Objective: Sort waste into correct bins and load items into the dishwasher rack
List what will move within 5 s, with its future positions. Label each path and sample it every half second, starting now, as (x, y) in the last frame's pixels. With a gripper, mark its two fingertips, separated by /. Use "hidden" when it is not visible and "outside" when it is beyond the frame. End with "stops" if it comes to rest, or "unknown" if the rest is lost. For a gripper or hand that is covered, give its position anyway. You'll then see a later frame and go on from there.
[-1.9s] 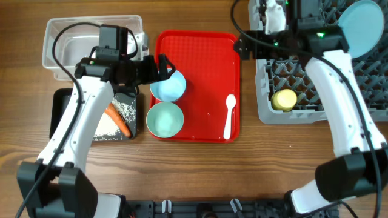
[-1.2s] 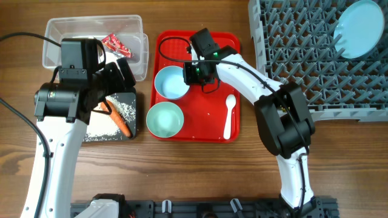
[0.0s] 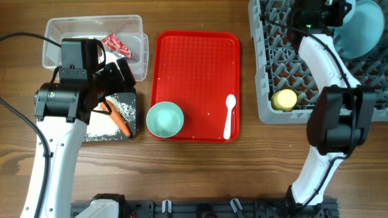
light blue bowl: (344, 10) (330, 11) (312, 23) (302, 27) (302, 27) (302, 27) (302, 27) hidden (301, 27) stops
mint green bowl: (165, 119) (165, 119) (165, 119) (165, 119) (165, 119) (208, 66) (278, 36) (342, 46) (328, 57) (310, 61) (307, 62)
robot's right gripper: (349, 7)/(349, 7) (335, 9)/(335, 9) (301, 14)/(316, 11) (244, 18)/(277, 12) (174, 101)/(186, 99) (189, 95)/(189, 95) (346, 20)/(346, 20) (346, 41)/(346, 41) (334, 44)/(334, 44) (274, 50)/(299, 34) (220, 99)/(234, 96)

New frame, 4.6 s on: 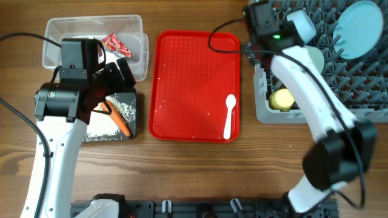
white plastic spoon: (229, 116) (229, 116) (230, 116) (229, 115) (231, 109) (248, 82) (285, 53) (279, 60) (276, 63) stops
robot's left gripper: (95, 82)/(128, 71) (95, 82)/(128, 70) (95, 82)/(128, 71) (95, 82)/(128, 71) (95, 82)/(128, 71) (95, 82)/(128, 71) (95, 82)/(128, 71) (95, 82)/(128, 71) (95, 83)/(128, 71) (95, 82)/(128, 71) (96, 61)/(128, 49)
robot's right gripper: (258, 47)/(289, 33) (223, 112)/(238, 110) (228, 117)/(237, 117) (230, 114)/(232, 113) (231, 114)/(233, 114) (258, 74)/(260, 74) (275, 49)/(298, 46) (293, 50)/(335, 51) (301, 95)/(337, 102) (279, 108)/(311, 109) (279, 108)/(311, 109)

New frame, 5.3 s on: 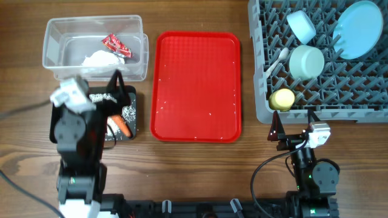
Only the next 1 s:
robot's left gripper: (86, 81)/(117, 73) (83, 111)/(113, 104) (95, 119)/(123, 113)

